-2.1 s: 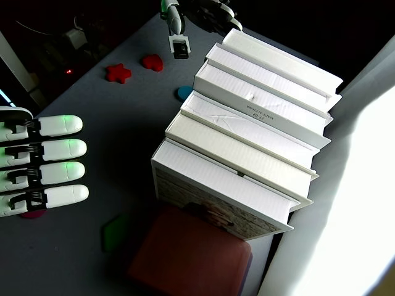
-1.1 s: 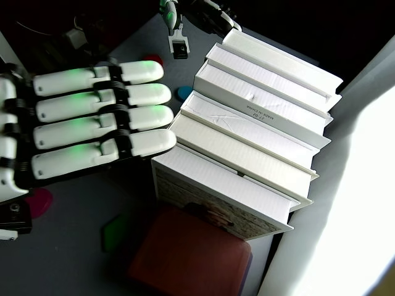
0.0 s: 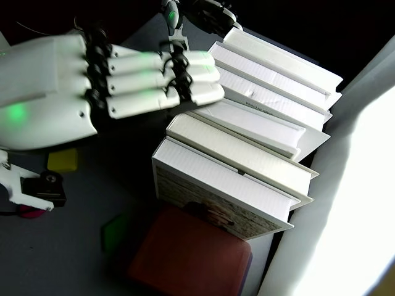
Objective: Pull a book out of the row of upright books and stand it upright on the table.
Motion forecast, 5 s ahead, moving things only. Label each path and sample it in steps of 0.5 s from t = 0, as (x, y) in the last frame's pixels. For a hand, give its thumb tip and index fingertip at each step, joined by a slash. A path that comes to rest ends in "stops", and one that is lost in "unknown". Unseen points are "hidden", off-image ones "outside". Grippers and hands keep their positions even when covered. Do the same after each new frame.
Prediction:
white book with dark portrait cover: (232, 134) (198, 116) (172, 102) (172, 102) (179, 101) (180, 104) (180, 105) (180, 105) (180, 105) (172, 93) (157, 81)
left robot hand: (142, 117)/(223, 94) (101, 107)/(173, 84) (68, 98)/(133, 75) (68, 93)/(136, 66) (100, 110)/(177, 54) (100, 117)/(180, 52) (96, 115)/(172, 44) (109, 107)/(175, 46) (122, 100)/(179, 48) (116, 88)/(156, 51) (96, 74)/(130, 36)
right robot hand: (173, 28)/(241, 30) (173, 27)/(241, 29) (174, 26)/(241, 29) (176, 26)/(242, 29) (179, 35)/(235, 30) (181, 44)/(231, 35) (181, 44)/(230, 36) stops

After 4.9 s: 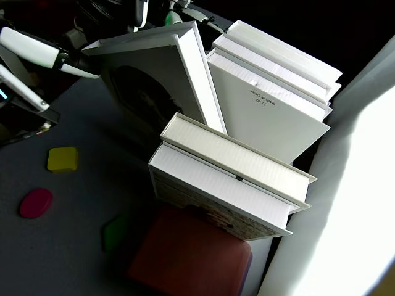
white book with dark portrait cover: (160, 82) (142, 78) (109, 79) (99, 87) (111, 101) (115, 107) stops
left robot hand: (100, 76)/(133, 38) (82, 67)/(117, 28) (48, 59)/(82, 23) (45, 61)/(84, 37) (71, 73)/(121, 62) (80, 77)/(135, 57) (83, 63)/(154, 39) (83, 36)/(176, 12) (71, 51)/(170, 23) (46, 157)/(130, 134) (15, 189)/(83, 177)
right robot hand: (179, 43)/(226, 36) (186, 49)/(229, 33) (186, 52)/(227, 35) (184, 56)/(223, 38) (187, 59)/(222, 40) (189, 60)/(221, 41) (189, 62)/(221, 43) (187, 64)/(220, 44) (185, 55)/(223, 38) (183, 40)/(235, 31) (178, 20)/(250, 34)

